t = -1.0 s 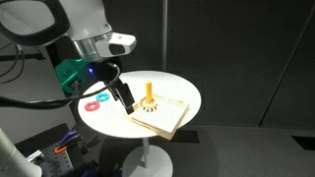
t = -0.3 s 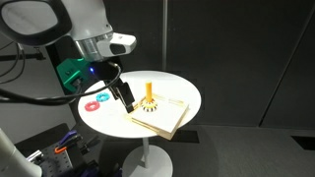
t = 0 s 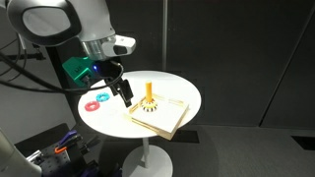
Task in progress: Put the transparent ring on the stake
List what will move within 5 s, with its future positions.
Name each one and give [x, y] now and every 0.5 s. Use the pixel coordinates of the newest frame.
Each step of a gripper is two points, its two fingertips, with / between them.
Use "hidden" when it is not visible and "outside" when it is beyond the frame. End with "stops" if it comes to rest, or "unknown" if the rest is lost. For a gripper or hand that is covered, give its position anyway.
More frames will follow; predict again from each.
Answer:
gripper: [129, 106]/[117, 95] [122, 101]/[111, 92] [115, 102]/[104, 94] [115, 103]/[104, 95] [112, 108]/[101, 100] [112, 113]/[103, 105] [117, 117]/[109, 109] [120, 117]/[113, 109] [122, 117]/[116, 109] [124, 117]/[117, 109] [125, 116]/[119, 109]

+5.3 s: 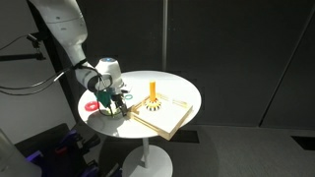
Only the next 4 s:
transparent ring: [124, 113] [124, 105] [125, 98] [135, 92] [142, 84] [148, 81] [152, 79] [154, 83] [151, 88]
gripper: [125, 116]/[119, 108] [121, 108]/[114, 100] [125, 101]/[119, 94] [136, 95]/[129, 89] [143, 86]/[135, 81] [150, 82]/[142, 77] [154, 83]/[147, 78] [156, 87]/[149, 81] [152, 90]/[146, 83]

